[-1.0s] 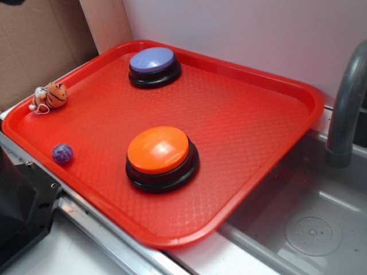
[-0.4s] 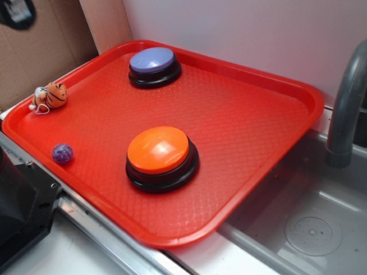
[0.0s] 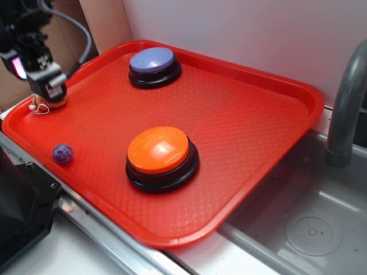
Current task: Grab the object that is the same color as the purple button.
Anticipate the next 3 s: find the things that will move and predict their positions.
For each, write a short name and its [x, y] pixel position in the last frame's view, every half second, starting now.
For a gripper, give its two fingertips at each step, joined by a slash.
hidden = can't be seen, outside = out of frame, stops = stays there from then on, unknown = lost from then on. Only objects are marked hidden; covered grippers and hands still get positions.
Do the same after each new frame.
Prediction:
small purple ball: [63, 154] hidden hidden [63, 154] [63, 156] [59, 120] [54, 85]
robot's right gripper: [35, 76]/[58, 92] [38, 116]/[61, 136] [53, 143]/[74, 163] [68, 153]/[88, 172] [68, 155]/[83, 169] [65, 147]/[78, 161] [61, 89]/[77, 103]

